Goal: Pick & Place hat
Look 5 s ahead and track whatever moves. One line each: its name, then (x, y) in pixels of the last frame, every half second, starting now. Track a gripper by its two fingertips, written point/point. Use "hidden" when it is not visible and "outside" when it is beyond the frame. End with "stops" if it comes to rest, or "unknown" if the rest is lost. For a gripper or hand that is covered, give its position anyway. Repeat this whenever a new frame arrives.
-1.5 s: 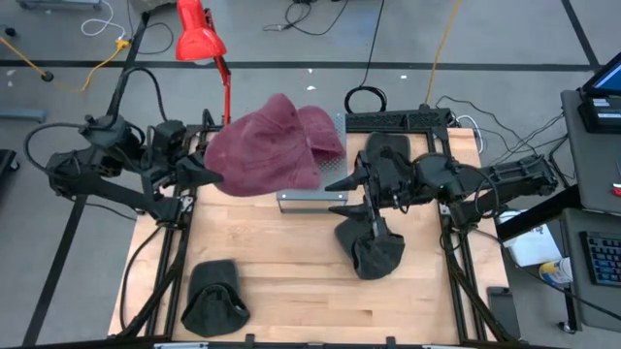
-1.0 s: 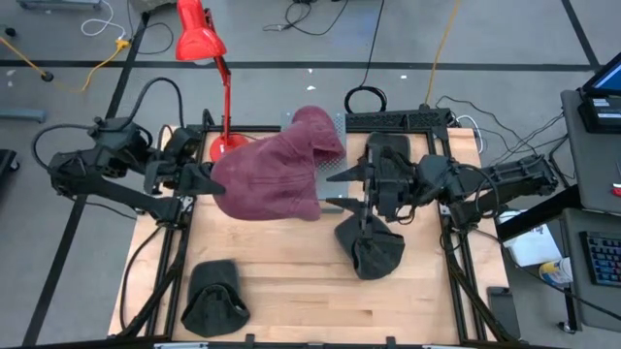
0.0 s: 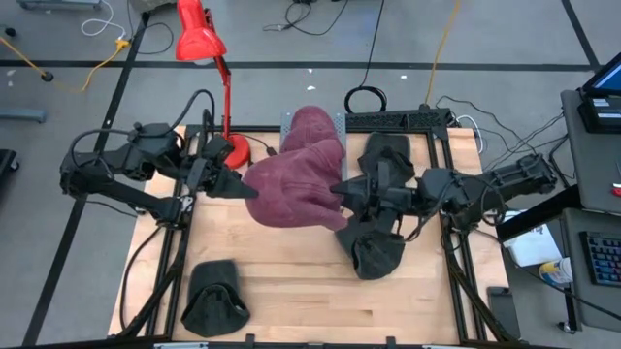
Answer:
maroon baseball cap: (294, 187) (298, 186) (303, 186) (321, 186) (360, 189) (349, 162) (318, 133) (317, 112) (325, 94) (325, 83) (321, 92)
robot's left gripper: (258, 195)/(257, 195) (258, 199)/(258, 199) (261, 191)/(258, 191) (268, 165)/(260, 174) (269, 142)/(266, 159) (268, 141)/(266, 157) (264, 138)/(261, 153) (248, 131)/(242, 147) (240, 132)/(233, 147) (240, 131)/(233, 147) (239, 124)/(235, 137)
robot's right gripper: (328, 197)/(331, 188) (341, 184)/(342, 182) (342, 183)/(344, 181) (351, 171)/(353, 169) (362, 167)/(364, 164) (359, 134)/(361, 132) (332, 100)/(335, 98) (320, 74)/(323, 73) (320, 53)/(323, 52) (311, 50)/(312, 47) (317, 55)/(316, 53)

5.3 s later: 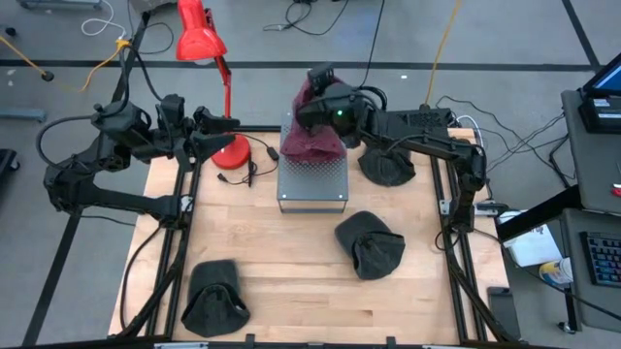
maroon baseball cap: (319, 107) (319, 115) (319, 125) (317, 123) (315, 121) (313, 118) (320, 109) (319, 118) (317, 131) (316, 135) (313, 135)
robot's left gripper: (239, 122)/(235, 136) (240, 125)/(234, 137) (240, 128)/(234, 140) (248, 135)/(241, 147) (250, 135)/(245, 147) (243, 132)/(237, 144) (243, 136)/(236, 148) (243, 143)/(233, 156) (243, 149)/(230, 162) (241, 157)/(226, 169) (242, 158)/(228, 170)
robot's right gripper: (312, 76)/(312, 74) (316, 86)/(316, 83) (314, 105)/(314, 102) (322, 91)/(323, 89) (308, 101)/(310, 99) (314, 87)/(316, 86) (329, 76)/(332, 76) (322, 87)/(325, 86) (314, 109)/(317, 108) (307, 117)/(309, 116) (304, 136)/(308, 134)

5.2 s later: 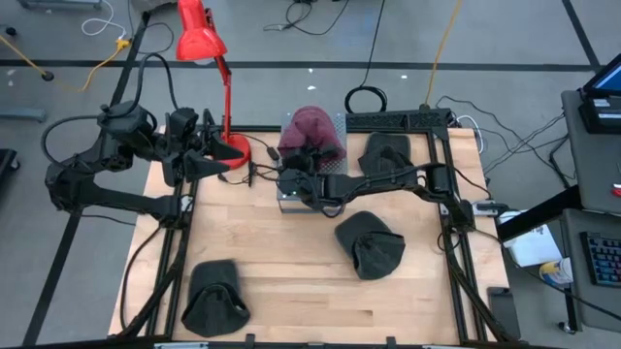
dark gray baseball cap: (370, 245) (370, 245) (370, 245) (370, 245) (370, 245) (370, 245) (370, 245) (370, 245) (370, 246) (371, 251) (373, 262)
robot's left gripper: (242, 155)/(229, 167) (242, 155)/(229, 167) (242, 155)/(229, 167) (242, 155)/(229, 167) (244, 143)/(235, 155) (244, 138)/(236, 150) (253, 141)/(247, 152) (261, 144)/(257, 155) (261, 146)/(256, 157) (260, 159)/(251, 168) (258, 165)/(245, 184)
robot's right gripper: (303, 139)/(309, 136) (298, 143)/(308, 137) (295, 160)/(307, 151) (310, 187)/(321, 176) (343, 205)/(347, 189) (385, 197)/(392, 184) (394, 201)/(403, 190) (386, 222)/(394, 214) (378, 232)/(385, 225) (381, 237)/(381, 237) (386, 250)/(386, 250)

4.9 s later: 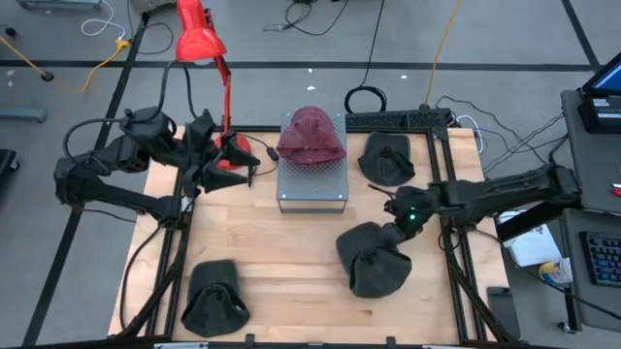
dark gray baseball cap: (373, 260) (373, 270) (363, 272) (347, 269) (331, 265) (320, 251) (312, 230) (280, 188) (273, 140) (277, 149) (294, 164)
robot's left gripper: (259, 164)/(247, 180) (249, 170)/(236, 201) (255, 178)/(251, 212) (282, 202)/(276, 235) (293, 221)/(286, 252) (285, 244)/(285, 246) (268, 227)/(268, 227) (234, 185)/(234, 185) (222, 154)/(222, 155) (228, 170)/(228, 170) (246, 184)/(246, 184)
robot's right gripper: (385, 247)/(385, 247) (387, 258)/(387, 258) (372, 258)/(372, 258) (350, 244)/(349, 245) (337, 248)/(337, 248) (332, 238)/(332, 239) (332, 212)/(325, 212) (332, 190)/(320, 187) (321, 189)/(312, 178) (326, 205)/(318, 195) (339, 200)/(333, 186)

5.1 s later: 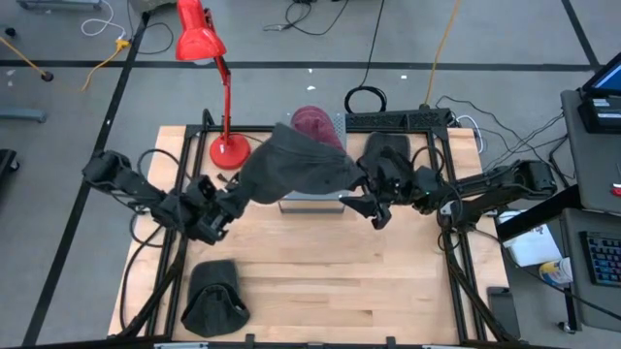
dark gray baseball cap: (298, 167) (313, 171) (329, 176) (338, 175) (358, 191) (387, 219) (352, 225) (348, 219) (343, 219) (328, 235) (310, 255)
robot's left gripper: (252, 185)/(252, 185) (273, 186)/(273, 186) (288, 190)/(288, 191) (295, 192)/(293, 194) (305, 200)/(292, 208) (320, 217)/(304, 219) (321, 220)/(308, 222) (316, 229)/(308, 230) (311, 228)/(311, 228) (303, 248)/(303, 248) (285, 256)/(285, 256)
robot's right gripper: (340, 197)/(334, 184) (343, 196)/(339, 180) (347, 199)/(342, 184) (347, 191)/(347, 190) (381, 206)/(380, 206) (414, 221)/(413, 221) (373, 228)/(373, 228) (370, 221)/(369, 221) (370, 219)/(364, 216) (369, 243)/(361, 241) (352, 225)/(346, 221)

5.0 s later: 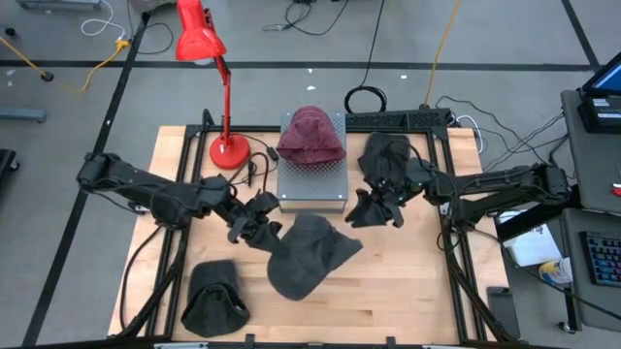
dark gray baseball cap: (310, 255) (314, 250) (319, 243) (320, 239) (326, 237) (331, 235) (327, 226) (323, 218) (318, 208) (312, 195) (307, 182)
robot's left gripper: (285, 256)/(285, 256) (290, 251)/(290, 251) (295, 245)/(295, 245) (298, 240)/(298, 240) (297, 243)/(297, 243) (301, 239)/(299, 240) (295, 235)/(295, 237) (277, 207)/(275, 214) (257, 192)/(251, 201) stops
robot's right gripper: (352, 225)/(346, 221) (346, 221)/(341, 215) (341, 215)/(337, 208) (337, 220)/(333, 212) (349, 230)/(347, 229) (366, 228)/(364, 227) (357, 224)/(356, 222) (330, 224)/(329, 222) (311, 202)/(311, 200) (306, 177)/(306, 174) (308, 173)/(307, 170)

